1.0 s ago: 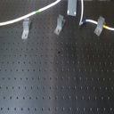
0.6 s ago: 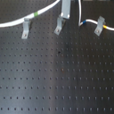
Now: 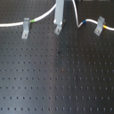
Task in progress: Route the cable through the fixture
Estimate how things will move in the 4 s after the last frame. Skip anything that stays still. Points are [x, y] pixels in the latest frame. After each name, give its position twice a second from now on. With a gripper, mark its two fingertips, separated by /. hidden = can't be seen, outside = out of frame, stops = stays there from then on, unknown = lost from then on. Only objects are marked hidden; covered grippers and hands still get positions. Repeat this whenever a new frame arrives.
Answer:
white cable with colored bands: [57, 4] [66, 3] [63, 7] [60, 10] [57, 14] [58, 14] [60, 15] [59, 15] [58, 15]
robot gripper: outside [63, 5]/[62, 3] [59, 8]/[58, 5] [55, 11]/[54, 8] [51, 14]/[50, 11] [54, 14]/[53, 12] [57, 15]/[56, 13] [55, 15]/[54, 12] [54, 15]/[53, 12]

